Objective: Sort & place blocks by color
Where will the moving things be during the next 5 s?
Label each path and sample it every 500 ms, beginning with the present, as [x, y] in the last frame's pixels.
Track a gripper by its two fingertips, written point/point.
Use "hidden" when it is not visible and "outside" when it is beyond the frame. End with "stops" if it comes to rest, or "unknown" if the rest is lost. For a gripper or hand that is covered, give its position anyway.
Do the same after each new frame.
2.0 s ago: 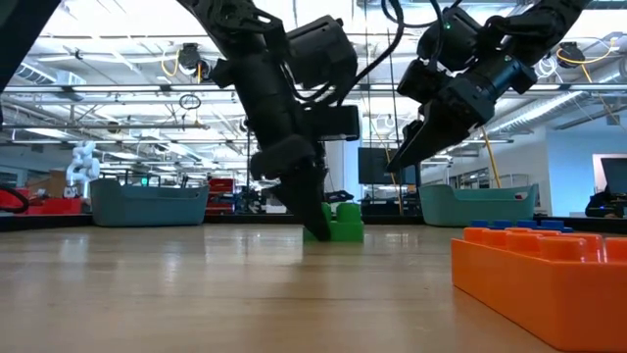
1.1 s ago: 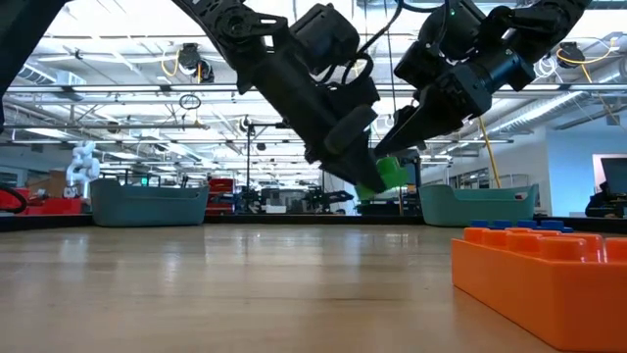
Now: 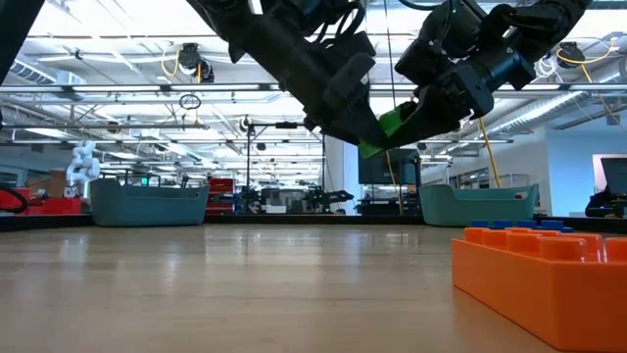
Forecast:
green toy block: [382, 133] [386, 147] [404, 157] [435, 144] [459, 158] [462, 160] hidden hidden hidden hidden hidden
robot's left gripper: [378, 146]/[386, 144] [369, 152]/[379, 150] [349, 118]/[363, 116] [338, 119]/[352, 117] [343, 116]/[358, 112] [342, 119]/[357, 114] [340, 122]/[354, 118] [338, 124]/[351, 121] [349, 100]/[361, 97] [340, 108]/[348, 92] [298, 112]/[305, 94]
robot's right gripper: [389, 143]/[379, 147] [389, 151]/[383, 150] [410, 168]/[412, 162] [443, 147]/[449, 141] [466, 160]/[472, 154] [470, 163]/[480, 155] [464, 166]/[478, 154] [431, 149]/[440, 149] [414, 131]/[415, 133] [416, 123]/[409, 132] [455, 143]/[441, 152]

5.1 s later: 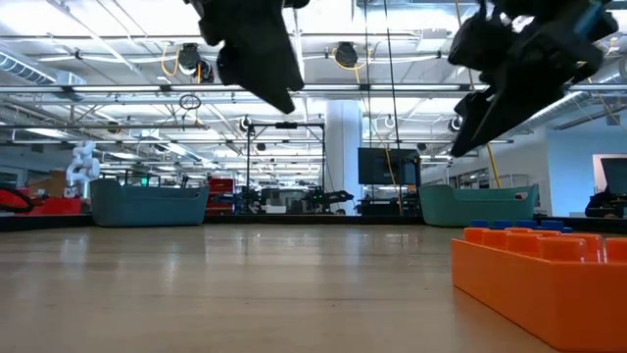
dark blue toy block: [519, 236] [519, 236] [519, 236] [519, 236] [491, 231] [489, 231] [486, 231] [516, 195] hidden hidden hidden
robot's left gripper: [292, 112]/[299, 92] [269, 115]/[274, 93] [228, 125]/[226, 111] [236, 122]/[234, 109] [241, 119]/[240, 107] stops
robot's right gripper: [475, 140]/[456, 151] [520, 138]/[487, 156] [528, 198]/[504, 194] [541, 216]/[516, 213] [546, 247]/[519, 238] [513, 219]/[483, 220] [495, 219]/[479, 218] [520, 192]/[510, 193] outside outside outside

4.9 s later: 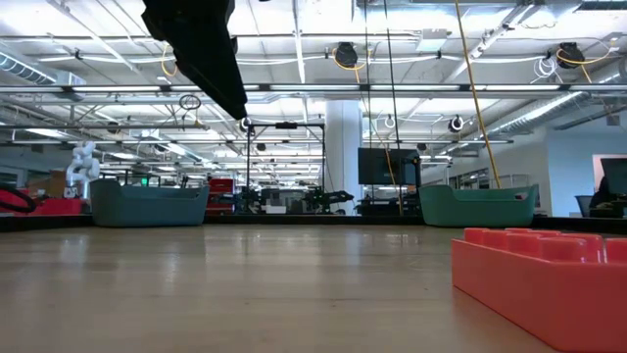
green toy block: hidden hidden hidden hidden hidden hidden hidden [606, 226] [579, 226] stops
robot's left gripper: [243, 118]/[241, 107] [235, 122]/[232, 112] [168, 135]/[151, 124] [218, 127]/[205, 106] [249, 133]/[248, 118] [249, 133]/[248, 118] [246, 133]/[244, 118] [242, 135]/[240, 120] [238, 135]/[234, 121] [235, 133]/[230, 118] [235, 131]/[230, 116]
robot's right gripper: outside outside outside outside outside outside outside [597, 232]/[564, 226] [503, 193]/[493, 184] [588, 161]/[574, 158] [567, 166]/[568, 163]

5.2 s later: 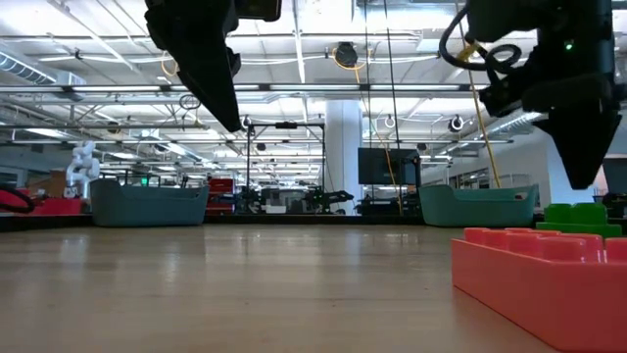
green toy block: [578, 226] [578, 226] [538, 225] [534, 225] [535, 225] [530, 225] [464, 172] [455, 153] [458, 156] [461, 197] hidden
robot's left gripper: [236, 131]/[230, 116] [236, 131]/[230, 116] [237, 131]/[232, 115] [237, 130]/[232, 115] [238, 130]/[233, 115] [242, 130]/[239, 117] [252, 126]/[251, 115] [265, 120]/[267, 110] stops
robot's right gripper: [580, 182]/[585, 177] [581, 220]/[592, 215] [572, 236]/[577, 232] [563, 230]/[562, 226] [535, 223]/[535, 218] [534, 221]/[531, 218] [465, 164]/[467, 163] [454, 147]/[457, 145] [456, 151]/[461, 149] [448, 151]/[460, 146] [439, 150]/[453, 146]

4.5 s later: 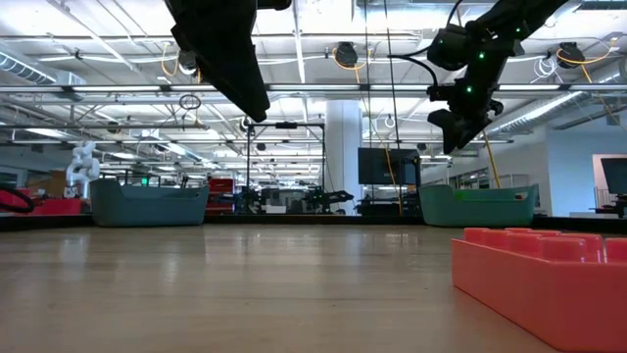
light blue toy block: hidden hidden hidden hidden hidden hidden hidden hidden hidden [59, 171] [204, 107]
robot's left gripper: [263, 121]/[264, 112] [263, 121]/[265, 111] [295, 100]/[299, 86] [331, 57]/[346, 24] [211, 97]/[223, 61] outside outside outside outside outside [254, 74]/[261, 67]
robot's right gripper: [448, 151]/[460, 146] [439, 150]/[453, 146] [407, 138]/[419, 141] [379, 115]/[382, 125] [414, 101]/[400, 117] [417, 103]/[403, 115] [417, 102]/[402, 114] [416, 100]/[402, 112] [414, 97]/[400, 109] [390, 69]/[380, 79] outside/[363, 22]

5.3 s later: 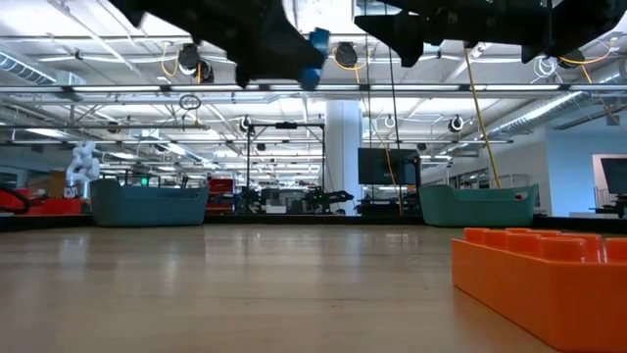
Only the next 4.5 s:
light blue toy block: [313, 59] [334, 65] [340, 64] [343, 64] [372, 62] [419, 63] hidden hidden hidden hidden
robot's left gripper: [316, 73]/[321, 62] [339, 80]/[343, 68] [342, 75]/[346, 63] [350, 74]/[354, 61] [348, 78]/[354, 62] [329, 67]/[343, 33] [319, 49]/[330, 24] [315, 62]/[326, 40] [301, 81]/[308, 54] [299, 79]/[305, 50]
robot's right gripper: outside/[358, 21] [351, 29]/[346, 51] [343, 27]/[339, 51] [342, 36]/[339, 56] [341, 43]/[340, 53] [378, 62]/[374, 66] outside outside outside outside

